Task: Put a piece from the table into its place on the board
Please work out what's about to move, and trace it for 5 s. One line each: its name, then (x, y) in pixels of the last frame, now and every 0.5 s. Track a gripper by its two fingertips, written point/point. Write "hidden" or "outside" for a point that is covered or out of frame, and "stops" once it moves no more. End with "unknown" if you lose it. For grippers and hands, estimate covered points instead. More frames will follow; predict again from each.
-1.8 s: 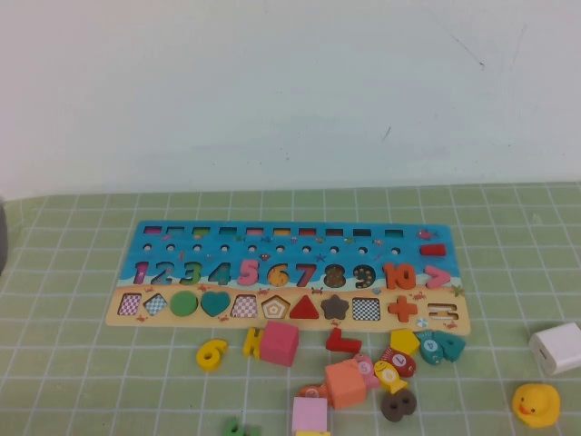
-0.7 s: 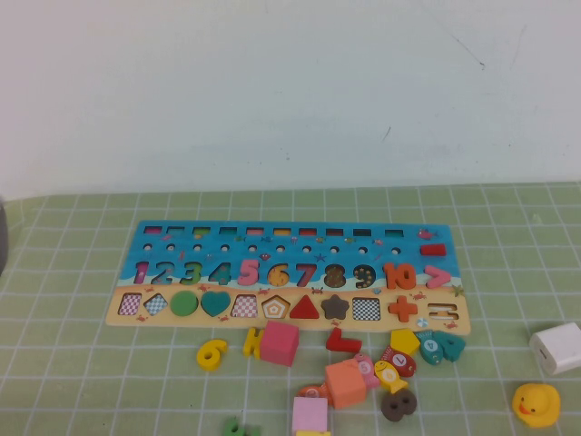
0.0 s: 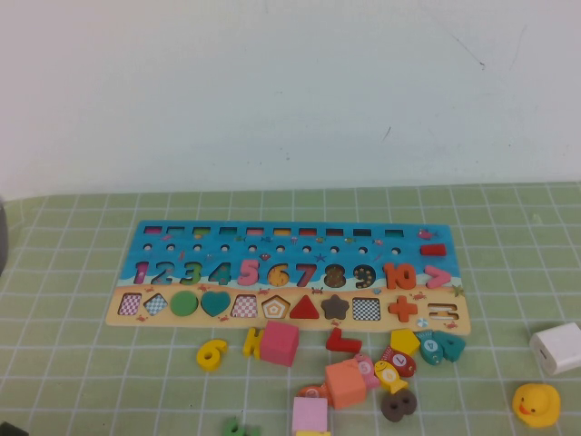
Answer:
yellow number 6 piece: (211, 354) (211, 354) (211, 354) (211, 354) (211, 354) (211, 354) (211, 355) (210, 356) (221, 291) (271, 241) (274, 260)
black robot gripper: outside outside (71, 338)/(76, 291) (118, 303)/(107, 275) (216, 329)/(224, 315) (221, 359)/(242, 348) (221, 373)/(247, 364) (216, 373)/(245, 366) (231, 302)/(261, 292) (281, 251)/(311, 229) (283, 267)/(312, 248)

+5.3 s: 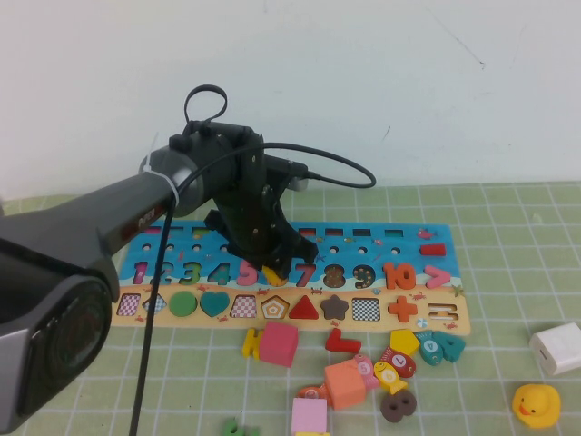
black robot gripper: (283, 276)/(312, 260) (284, 279)/(313, 265) (282, 283)/(311, 268) (281, 286)/(309, 270) (281, 273)/(311, 257) (281, 249)/(315, 234) (281, 256)/(318, 241) (279, 235)/(313, 225) (251, 215)/(269, 207) (163, 321)/(171, 270) (93, 425)/(98, 334)

